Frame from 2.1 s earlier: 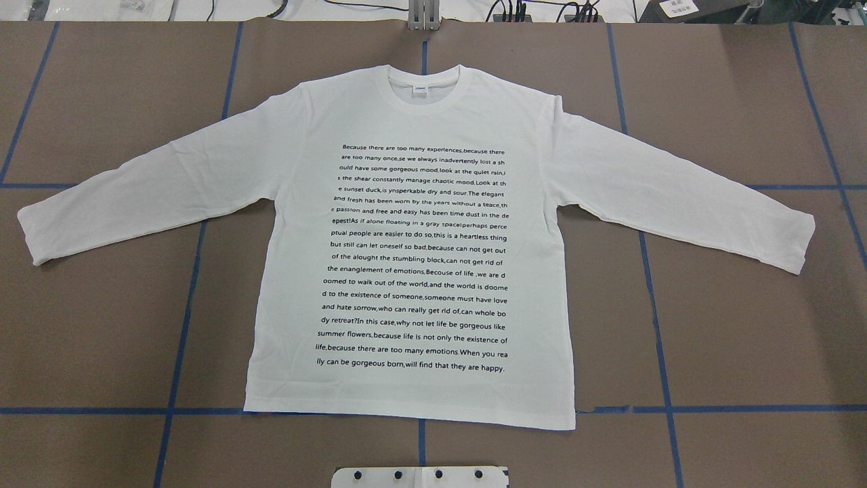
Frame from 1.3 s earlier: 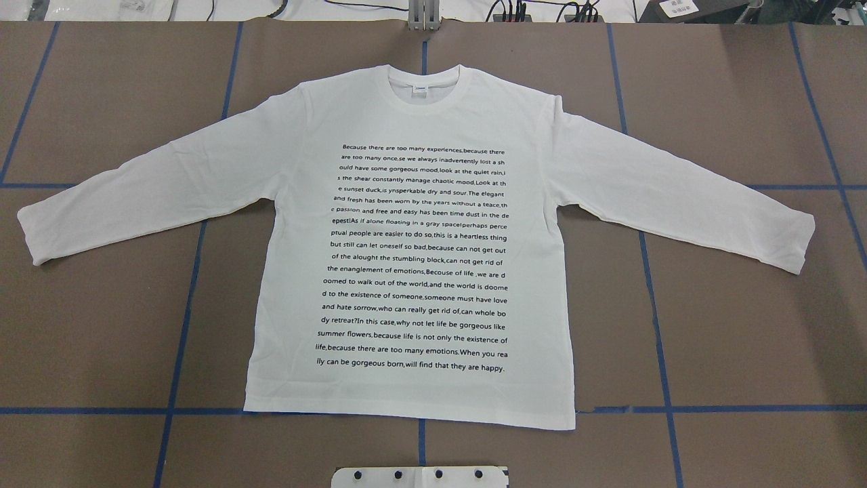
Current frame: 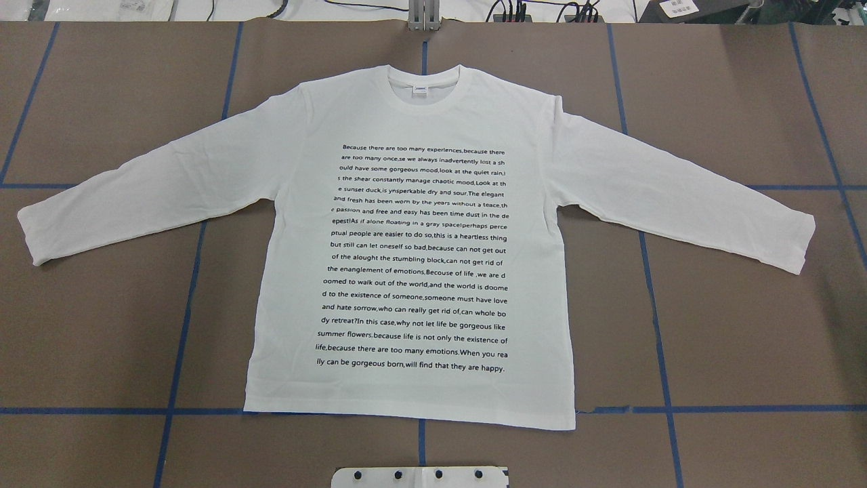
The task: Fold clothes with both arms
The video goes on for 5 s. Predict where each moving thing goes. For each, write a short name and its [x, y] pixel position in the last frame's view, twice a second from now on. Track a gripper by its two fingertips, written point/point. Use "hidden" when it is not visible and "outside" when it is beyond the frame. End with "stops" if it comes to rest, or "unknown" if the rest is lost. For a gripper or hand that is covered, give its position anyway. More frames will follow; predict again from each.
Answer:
white long-sleeve shirt with text: [417, 236] [417, 236] [417, 236] [417, 236] [417, 236] [418, 236] [418, 236] [419, 235] [419, 233] [407, 233] [392, 236]
robot's right gripper: outside [821, 200]/[862, 198] [797, 217]/[833, 214] [790, 223]/[822, 220] [791, 221]/[819, 219] [794, 222]/[818, 220] [799, 218]/[799, 218] [808, 176]/[809, 176] [788, 121]/[789, 121] [683, 60]/[684, 60] [538, 51]/[538, 52]

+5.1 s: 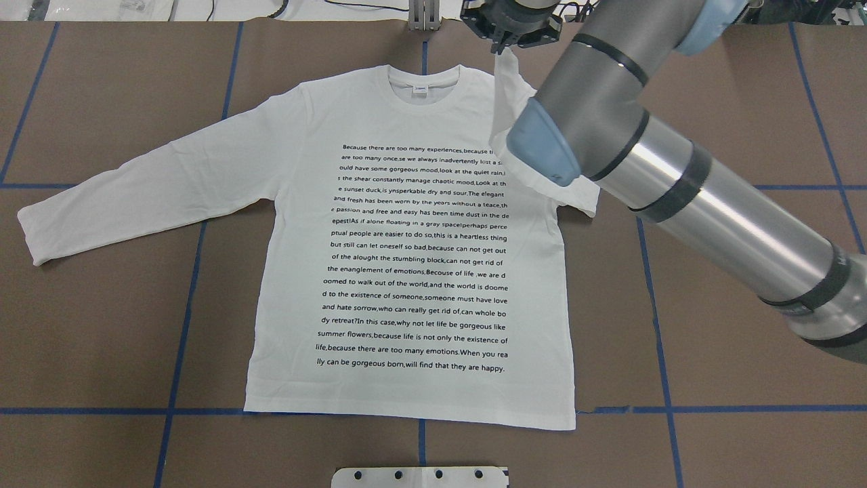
robot's left gripper: outside outside outside outside outside outside outside outside/[26, 243] [16, 235]/[47, 264] [26, 243]/[51, 266] [29, 245]/[51, 265]
robot's right gripper: [495, 49]/[496, 49] [389, 67]/[389, 67] [348, 76]/[349, 77] [316, 62]/[355, 73] [348, 45]/[404, 56] [482, 42]/[541, 42] [671, 85]/[726, 71] [740, 123]/[796, 106] [747, 130]/[804, 113] stops

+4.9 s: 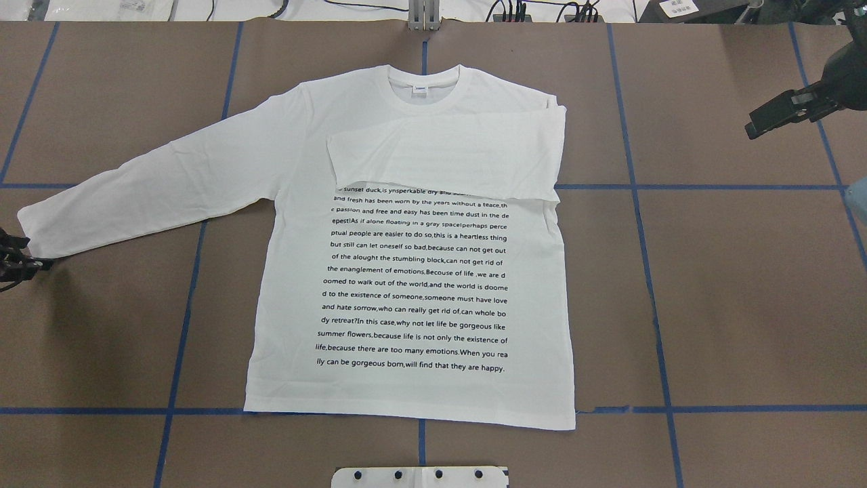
white long-sleeve shirt with text: [379, 240] [379, 240] [380, 240] [385, 240] [393, 240] [401, 241] [414, 246] stops
robot's left gripper: [29, 244]/[51, 265] [33, 250]/[48, 263] [43, 254]/[43, 255] [58, 227]/[59, 228] [108, 115]/[109, 116] [217, 34]/[218, 34] [391, 54]/[392, 53] [491, 144]/[500, 144] [477, 161]/[522, 168] [347, 112]/[391, 133] [210, 69]/[245, 102]
robot's right gripper: [750, 133]/[806, 117] [750, 133]/[807, 117] [750, 133]/[806, 117] [750, 133]/[806, 117] [750, 133]/[806, 117] [751, 131]/[809, 116] [756, 128]/[814, 113] [758, 126]/[816, 112] [743, 120]/[801, 108] [608, 121]/[665, 115] [473, 133]/[524, 127]

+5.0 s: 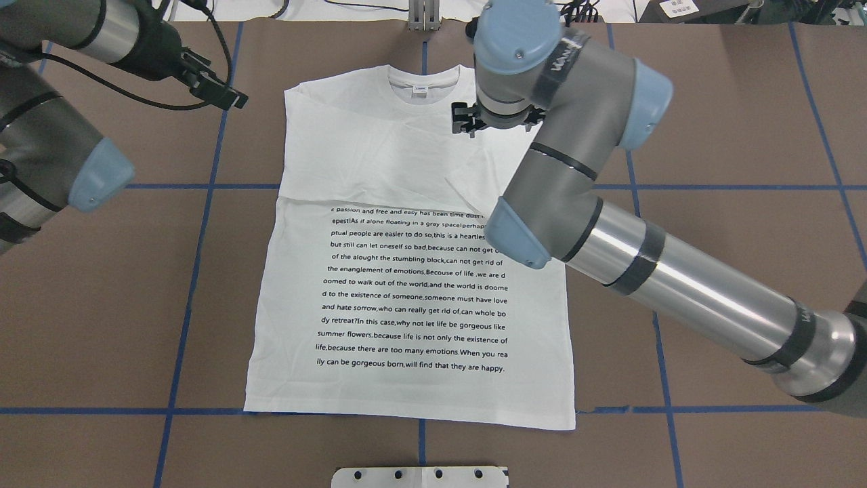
robot's left gripper: [209, 68]/[244, 102] [179, 66]/[212, 101] [175, 70]/[208, 104] [176, 71]/[209, 105] [177, 70]/[210, 105] [177, 70]/[210, 104] [176, 70]/[209, 104] [176, 70]/[210, 103] [176, 70]/[210, 103] [177, 71]/[212, 103] [184, 125]/[225, 147]
robot's right gripper: [472, 133]/[523, 127] [432, 154]/[470, 147] [432, 166]/[463, 159] [438, 171]/[464, 165] [442, 172]/[466, 167] [450, 172]/[461, 169] [461, 165]/[462, 165] [508, 154]/[509, 153] [537, 153]/[538, 153] [521, 150]/[541, 145] [513, 187]/[564, 181]

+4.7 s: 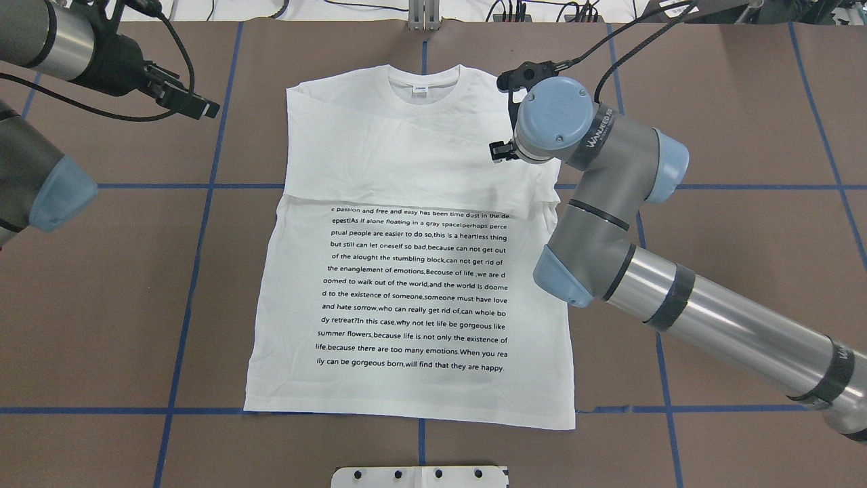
robot's left gripper: [179, 85]/[216, 113] [197, 176]/[240, 194] [213, 289]/[261, 297] [223, 366]/[268, 368] [231, 388]/[263, 390] [242, 398]/[261, 399] [245, 402]/[263, 404] [256, 405]/[260, 405] [262, 403]/[263, 403] stops
robot's right gripper: [510, 157]/[548, 148] [528, 225]/[581, 225] [552, 325]/[608, 332] [548, 363]/[603, 371] [547, 367]/[602, 375] [546, 368]/[602, 376] [547, 369]/[602, 376] [546, 371]/[602, 378] [542, 382]/[597, 390] [548, 399]/[581, 403] [557, 405]/[582, 407]

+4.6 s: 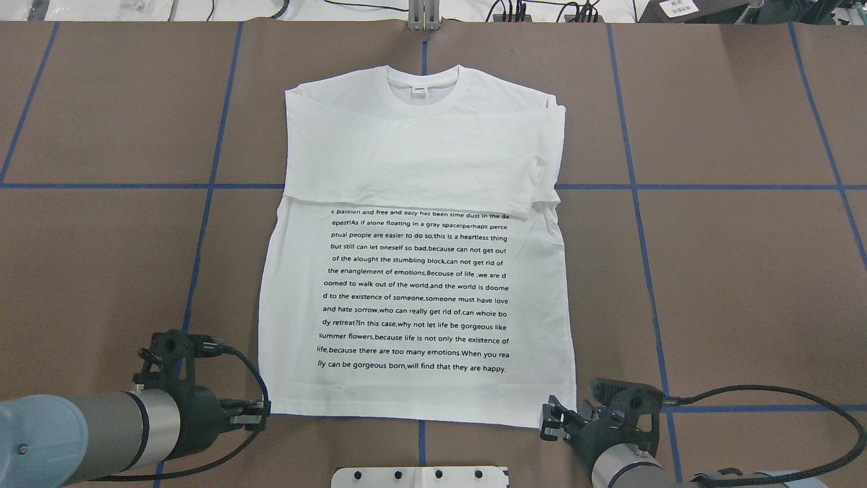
white long-sleeve shirt with text: [420, 253] [420, 253] [420, 253] [420, 253] [420, 253] [420, 252] [421, 244] [421, 237] [421, 226] [420, 203] [419, 202]
robot's left gripper: [268, 406]/[269, 406] [267, 406]/[268, 407] [268, 407]/[268, 407] [268, 407]/[269, 407] [267, 407]/[268, 407] [267, 407]/[268, 407] [240, 414]/[241, 414] [207, 378]/[208, 378] [220, 233]/[221, 233] [249, 144]/[250, 144] [280, 130]/[281, 130]
robot's right gripper: [550, 400]/[581, 404] [557, 406]/[582, 409] [556, 409]/[579, 411] [557, 413]/[578, 415] [560, 414]/[576, 416] [569, 411]/[570, 411] [608, 412]/[610, 412] [635, 361]/[637, 362] [625, 239]/[627, 239] [583, 147]/[585, 147] [546, 110]/[547, 110]

